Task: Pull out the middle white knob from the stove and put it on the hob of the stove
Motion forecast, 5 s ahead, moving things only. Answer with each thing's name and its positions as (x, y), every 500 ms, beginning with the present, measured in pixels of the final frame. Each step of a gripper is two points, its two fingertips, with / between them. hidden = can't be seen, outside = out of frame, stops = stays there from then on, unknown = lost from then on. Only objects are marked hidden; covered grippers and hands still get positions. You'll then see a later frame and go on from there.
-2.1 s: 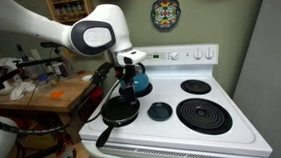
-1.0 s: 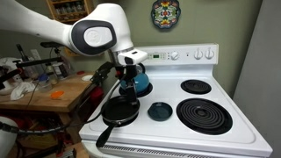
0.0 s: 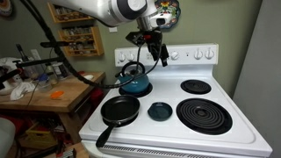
gripper: (166, 66)/(157, 61) (167, 65)/(158, 60) (169, 63)/(159, 59) (181, 55)/(168, 51) (182, 53)/(169, 49) (181, 52)/(169, 47) (181, 55)/(170, 49) (182, 56)/(172, 50) (181, 56)/(171, 50) (176, 58)/(167, 50) (176, 59)/(167, 51)

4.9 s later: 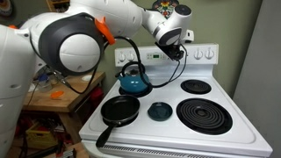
gripper: (176, 59)/(167, 51) (178, 59)/(169, 50) (180, 61)/(171, 53) (180, 58)/(172, 52) (178, 59)/(172, 53) (177, 58)/(172, 54) (175, 58)/(172, 54) (175, 57)/(173, 55) (175, 57)/(174, 56) (174, 60)/(172, 59) (175, 61)/(173, 60)

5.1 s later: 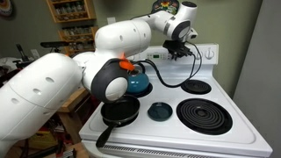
white stove knob: (175, 57) (175, 58) (173, 62) (174, 67) (170, 75) (168, 83) (168, 88) (169, 91) stops
gripper: (176, 60)/(173, 59) (175, 59)/(173, 58) (174, 62)/(171, 61) (174, 67)/(172, 65) (171, 75)/(169, 74) (168, 83)/(166, 82) (170, 88)/(168, 86) (169, 91)/(167, 89) (172, 88)/(166, 82) (173, 78)/(164, 72) (168, 56)/(158, 56)

